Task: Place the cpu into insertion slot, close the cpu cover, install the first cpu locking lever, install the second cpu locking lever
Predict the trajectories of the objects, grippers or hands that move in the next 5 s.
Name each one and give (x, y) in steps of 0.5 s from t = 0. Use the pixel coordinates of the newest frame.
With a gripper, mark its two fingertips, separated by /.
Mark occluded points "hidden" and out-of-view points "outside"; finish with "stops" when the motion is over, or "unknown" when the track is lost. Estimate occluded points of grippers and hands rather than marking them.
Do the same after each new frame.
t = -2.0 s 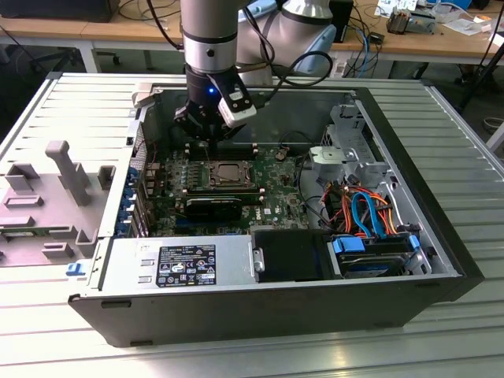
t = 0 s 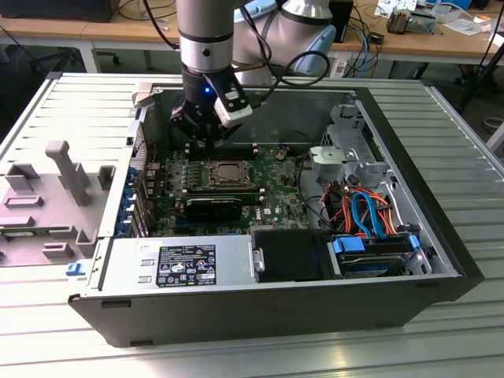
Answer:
gripper: (210, 155)/(210, 155) (209, 155)/(209, 155) (209, 154)/(209, 154) (207, 154)/(207, 154) (206, 154)/(205, 154) (204, 154)/(204, 154) (203, 154)/(203, 154) (202, 154)/(202, 154) (201, 154)/(201, 154) (199, 152)/(199, 152) (197, 150)/(196, 150)

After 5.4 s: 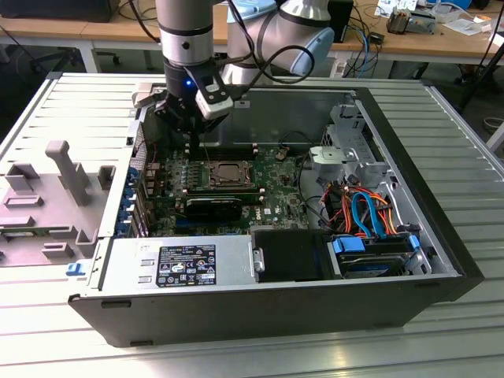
metal cpu locking lever: (206, 151) (207, 151) (207, 151) (208, 151) (208, 150) (208, 150) (209, 150) (210, 150) (211, 150) (219, 152) (224, 154)
gripper: (196, 148)/(196, 148) (196, 146)/(196, 146) (196, 142)/(196, 142) (198, 142)/(198, 142) (202, 141)/(202, 141) (202, 141)/(202, 141) (204, 141)/(204, 141) (206, 141)/(206, 141) stops

